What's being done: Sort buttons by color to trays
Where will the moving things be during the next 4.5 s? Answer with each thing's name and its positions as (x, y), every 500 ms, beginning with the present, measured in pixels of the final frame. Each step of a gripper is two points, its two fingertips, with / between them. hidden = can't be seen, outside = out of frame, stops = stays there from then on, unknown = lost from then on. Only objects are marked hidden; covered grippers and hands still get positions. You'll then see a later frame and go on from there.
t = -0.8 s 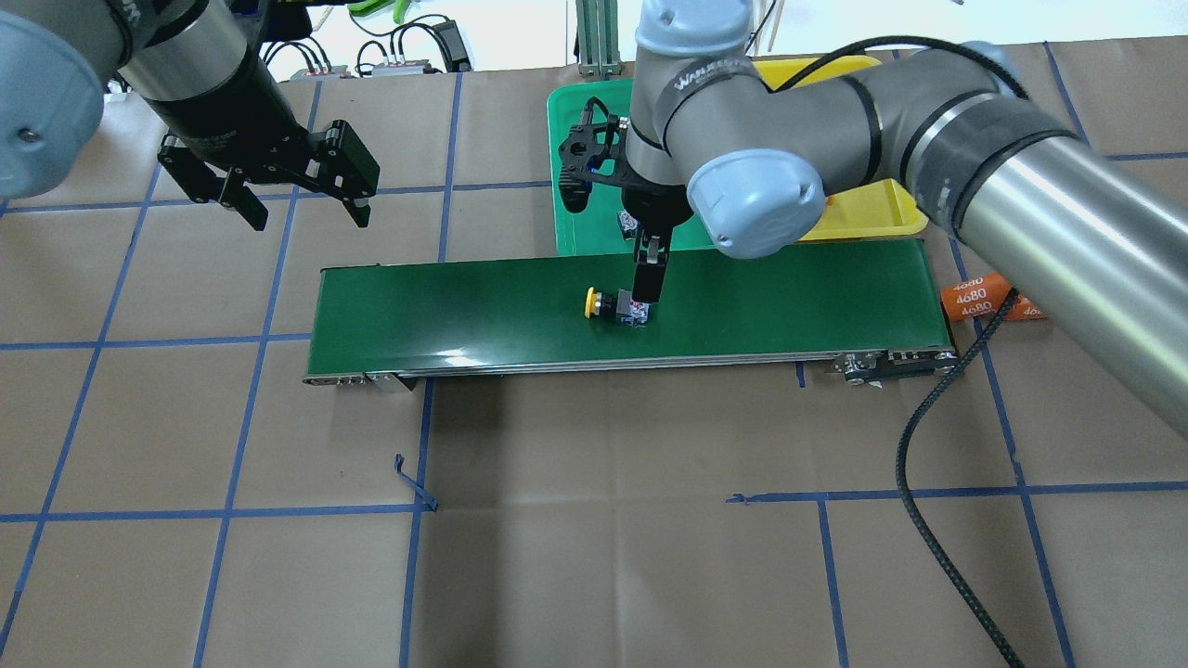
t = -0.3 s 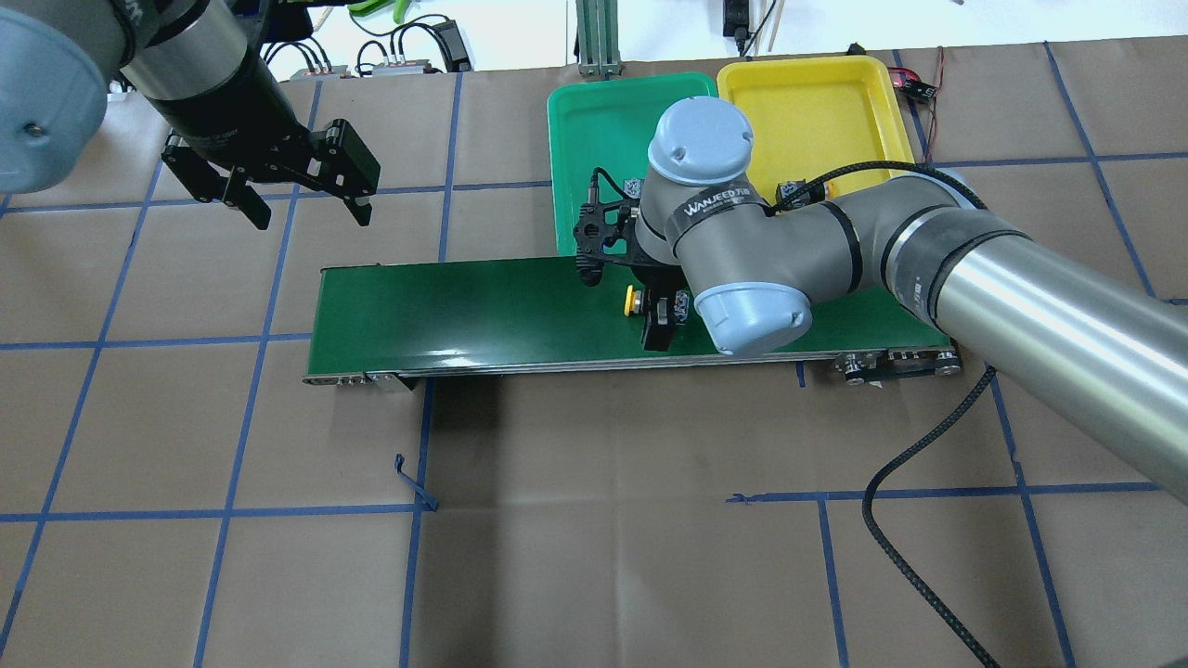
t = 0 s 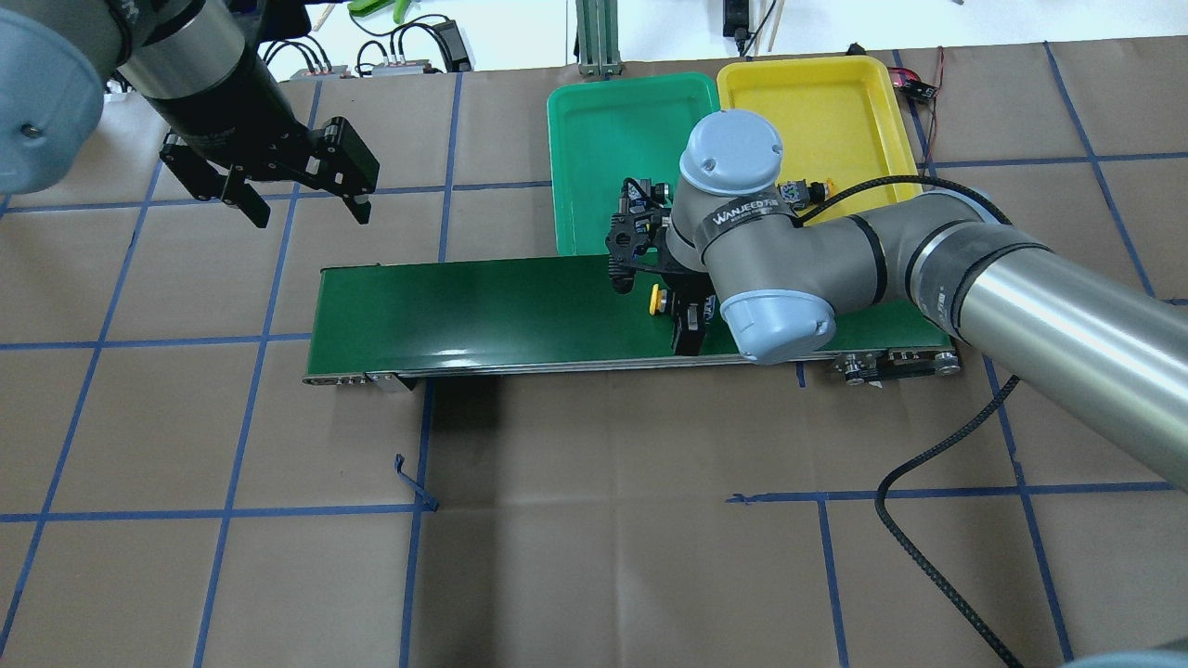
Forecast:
yellow-capped push button: (683, 304) (720, 304) (776, 272) (819, 194) (818, 144) (810, 150) stops
robot's right gripper: (678, 341)/(679, 280) (712, 329)/(714, 282) (768, 286)/(766, 258) (816, 201)/(811, 173) (814, 152)/(807, 128) (819, 150)/(807, 104) (824, 172)/(837, 114) (799, 220)/(859, 180) (811, 218)/(900, 207) (825, 196)/(926, 198)

